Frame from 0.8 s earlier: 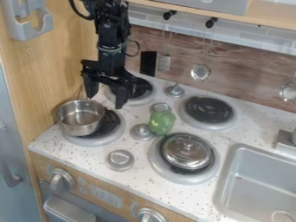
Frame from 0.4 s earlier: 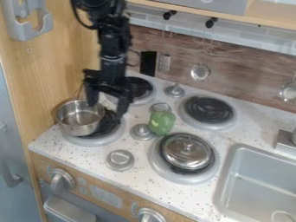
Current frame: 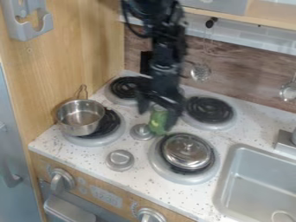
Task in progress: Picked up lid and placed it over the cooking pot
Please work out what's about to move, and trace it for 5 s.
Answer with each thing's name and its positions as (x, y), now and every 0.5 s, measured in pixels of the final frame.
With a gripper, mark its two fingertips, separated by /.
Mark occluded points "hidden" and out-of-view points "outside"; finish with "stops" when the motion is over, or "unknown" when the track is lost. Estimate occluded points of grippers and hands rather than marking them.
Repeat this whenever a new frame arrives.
silver pot lid: (187, 151) (187, 152) (187, 152) (188, 152) (192, 147) (187, 137) (147, 120) (114, 115) (80, 110) stops
black robot gripper: (142, 114)/(167, 130) (156, 124)/(176, 137) (170, 134)/(184, 143) (184, 144)/(193, 150) (190, 141)/(198, 146) (185, 130)/(194, 136) (145, 114)/(153, 118) (111, 109)/(120, 112) (77, 104)/(87, 106) (75, 106)/(90, 110) (73, 101)/(96, 108)

